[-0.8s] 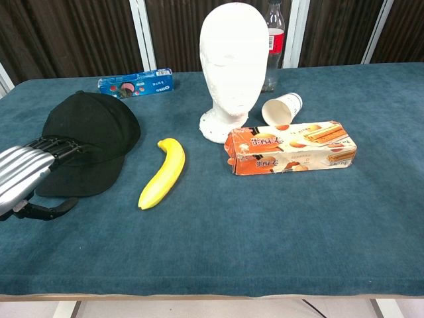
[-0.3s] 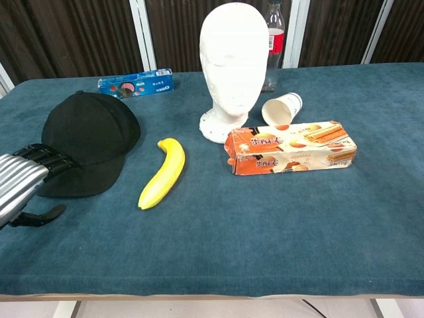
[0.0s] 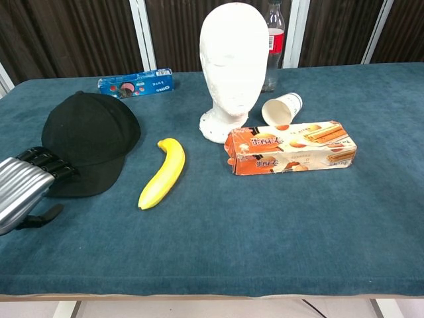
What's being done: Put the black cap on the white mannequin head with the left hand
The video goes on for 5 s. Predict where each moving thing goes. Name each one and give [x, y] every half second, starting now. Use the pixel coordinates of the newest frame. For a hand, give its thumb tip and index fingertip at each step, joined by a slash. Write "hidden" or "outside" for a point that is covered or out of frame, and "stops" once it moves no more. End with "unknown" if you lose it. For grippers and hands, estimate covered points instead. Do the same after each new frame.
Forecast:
black baseball cap: [89, 143] [92, 141] [94, 129] [74, 89] [56, 7] hidden [241, 0] [244, 6] [244, 13] [241, 15] [231, 27]
five-fingered robot hand: [62, 207]/[79, 174] [72, 193]/[84, 170] [75, 171]/[82, 152] [37, 106]/[33, 91] outside outside outside [195, 1]/[201, 0] [196, 15]/[199, 4] [190, 34]/[199, 3] [184, 49]/[195, 0]

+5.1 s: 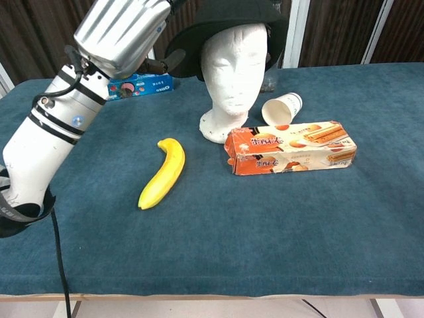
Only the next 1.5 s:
five-fingered robot hand: [183, 52]/[193, 0] [96, 73]/[92, 0] [44, 85]/[32, 0] outside

